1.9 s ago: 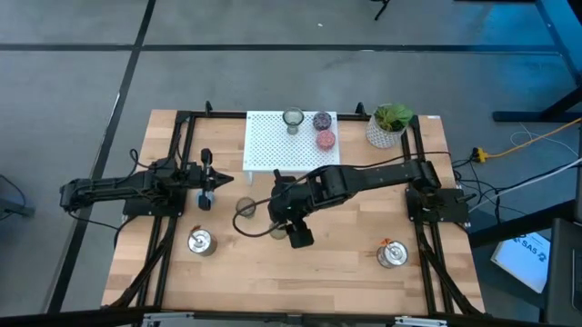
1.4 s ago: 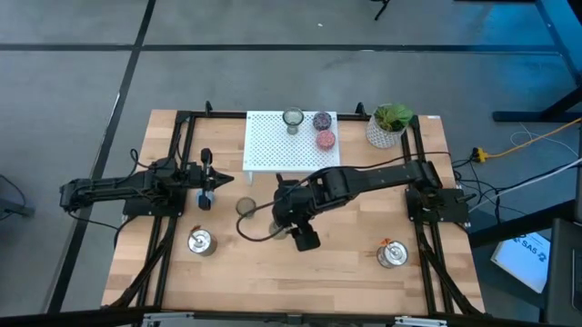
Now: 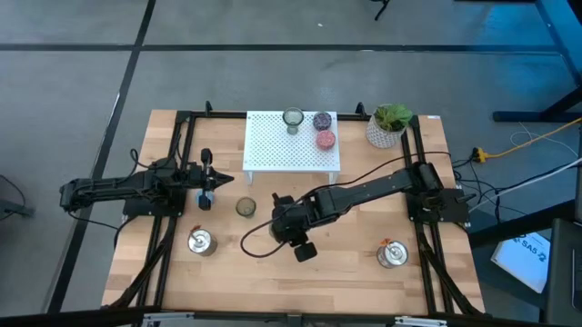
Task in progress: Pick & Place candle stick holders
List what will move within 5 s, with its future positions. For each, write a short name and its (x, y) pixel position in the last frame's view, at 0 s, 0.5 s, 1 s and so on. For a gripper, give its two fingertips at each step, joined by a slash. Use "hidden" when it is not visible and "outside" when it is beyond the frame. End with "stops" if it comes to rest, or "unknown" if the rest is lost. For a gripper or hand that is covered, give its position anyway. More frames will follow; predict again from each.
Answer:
smoky glass candlestick holder: (278, 230) hidden hidden hidden (293, 236) (296, 237) (273, 216) (254, 192) (250, 172) (239, 162) (234, 167)
robot's left gripper: (234, 179)/(234, 179) (234, 179)/(234, 179) (234, 179)/(234, 179) (234, 179)/(234, 179) (234, 179)/(234, 179) (234, 178)/(234, 178) (222, 165)/(222, 165) (217, 156)/(217, 156) (220, 150)/(222, 162) (223, 149)/(226, 166) (227, 147)/(230, 163)
robot's right gripper: (284, 240)/(281, 233) (281, 232)/(279, 226) (280, 232)/(279, 227) (287, 229)/(286, 227) (297, 228)/(297, 227) (303, 229)/(303, 228) (280, 205)/(279, 204) (267, 180)/(267, 180) (263, 162)/(263, 161) (255, 154)/(255, 153) (249, 159)/(249, 158)

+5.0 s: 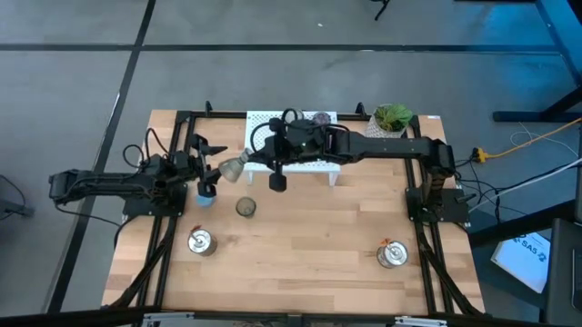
smoky glass candlestick holder: (234, 167) (232, 163) (233, 163) (232, 160) (227, 139) (228, 129) (233, 127) (238, 125) stops
robot's left gripper: (227, 147)/(230, 163) (228, 154)/(229, 157) (228, 155)/(229, 156) (229, 154)/(229, 155) (223, 138)/(223, 138) (219, 128)/(219, 128) (226, 126)/(227, 126) (231, 126)/(231, 127) stops
robot's right gripper: (249, 159)/(249, 158) (247, 158)/(247, 157) (247, 159)/(247, 158) (250, 161)/(251, 155) (253, 161)/(256, 145) (232, 151)/(238, 134) (235, 140)/(244, 126) (239, 134)/(248, 121) (242, 129)/(246, 124) (244, 130)/(247, 125) (246, 127)/(248, 125)

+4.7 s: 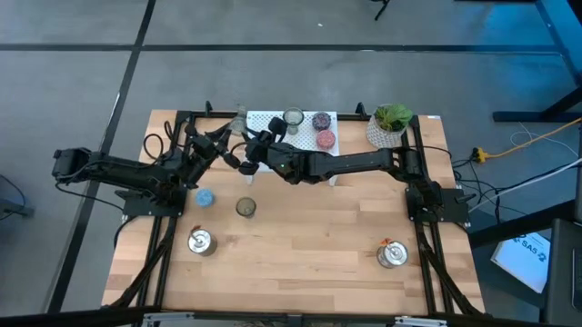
smoky glass candlestick holder: (238, 122) (238, 121) (239, 123) (245, 131) (251, 140) (269, 147) (288, 143) (296, 139) stops
robot's left gripper: (231, 125)/(233, 127) (231, 125)/(234, 128) (230, 125)/(237, 130) (223, 127)/(235, 136) (219, 130)/(231, 140) (218, 131)/(230, 140) (220, 132)/(232, 142) stops
robot's right gripper: (245, 129)/(248, 125) (247, 127)/(249, 124) (248, 126)/(248, 126) (249, 127)/(249, 127) (259, 136)/(260, 136) (275, 145)/(276, 145) (298, 137)/(298, 136) (305, 132)/(305, 132) stops

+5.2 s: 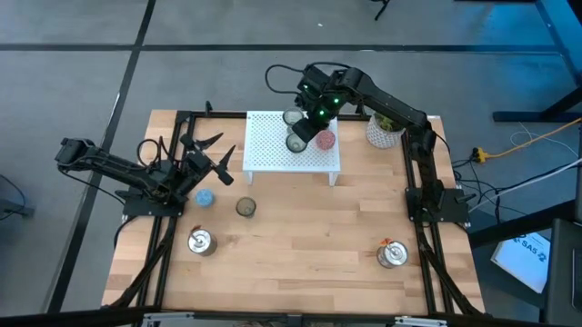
robot's right gripper: (303, 136)/(303, 136) (302, 135)/(302, 135) (302, 136)/(303, 135) (301, 138)/(302, 137) (303, 138)/(304, 138) (305, 137)/(306, 136) (304, 136)/(305, 135) (305, 137)/(306, 136) (304, 137)/(306, 135) (303, 135)/(306, 133) (308, 128)/(312, 124)

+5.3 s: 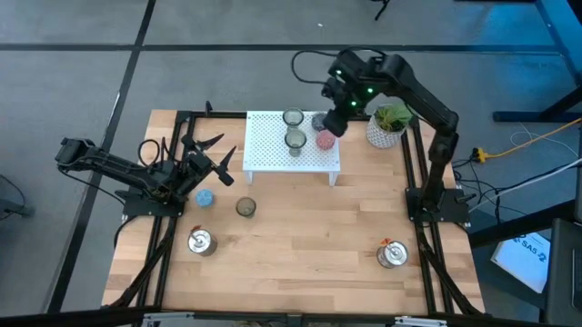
robot's left gripper: (224, 134)/(236, 146) (225, 135)/(236, 146) (225, 135)/(236, 146) (225, 136)/(237, 147) (225, 136)/(237, 147) (226, 137)/(237, 147) (237, 147)/(245, 160) stops
robot's right gripper: (325, 127)/(328, 122) (335, 164)/(335, 158) (335, 197)/(335, 196) (308, 190)/(308, 189) (302, 189)/(302, 188) (294, 191)/(294, 190) (291, 191)/(291, 190) (295, 165)/(295, 164) (298, 155)/(299, 154) (296, 151)/(296, 151) (297, 157)/(297, 157)

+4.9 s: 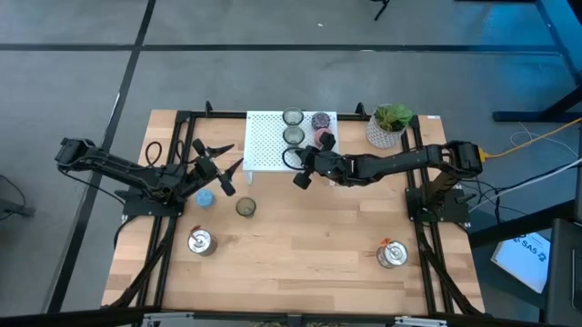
smoky glass candlestick holder: (246, 207) (246, 207) (246, 207) (246, 207) (245, 207) (244, 208) (249, 208) (256, 199) (258, 185) (263, 176) (267, 174)
robot's left gripper: (235, 146)/(244, 158) (241, 161)/(248, 175) (252, 199)/(252, 214) (252, 215)/(251, 229) (245, 210)/(245, 223) (244, 217)/(244, 219) (252, 217)/(252, 218) (254, 211)/(254, 212) (251, 191)/(251, 193) (260, 181)/(260, 182) (262, 180)/(263, 182)
robot's right gripper: (296, 152)/(296, 152) (304, 184)/(304, 184) (319, 233)/(318, 232) (320, 232)/(320, 232) (320, 232)/(319, 231) (319, 232)/(319, 231) (316, 226)/(316, 225) (312, 221)/(312, 220) (300, 206)/(300, 197) (291, 199)/(291, 186) (287, 196)/(288, 185)

